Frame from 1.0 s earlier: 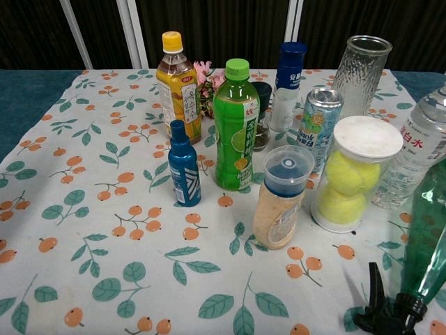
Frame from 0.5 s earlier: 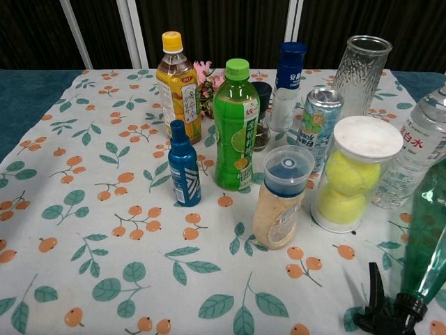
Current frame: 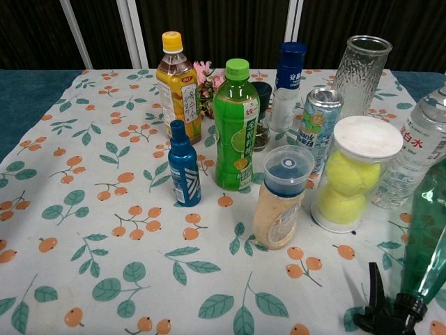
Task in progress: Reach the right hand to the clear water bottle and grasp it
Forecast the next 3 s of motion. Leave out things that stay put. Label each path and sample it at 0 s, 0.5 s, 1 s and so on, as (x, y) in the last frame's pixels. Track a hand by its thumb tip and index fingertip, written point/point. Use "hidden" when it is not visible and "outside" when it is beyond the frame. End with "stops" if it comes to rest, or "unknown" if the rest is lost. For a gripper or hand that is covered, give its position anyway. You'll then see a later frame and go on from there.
clear water bottle: (416, 151) (416, 151) (416, 151) (416, 151) (416, 151) (416, 157) (415, 136)
green spray bottle: (420, 258) (420, 258) (420, 258) (420, 258) (420, 258) (421, 261) (415, 246)
black robot hand: outside outside (434, 131)/(417, 78) (410, 144)/(397, 93) (417, 161)/(398, 116) (409, 162)/(401, 135) (409, 135)/(400, 114)

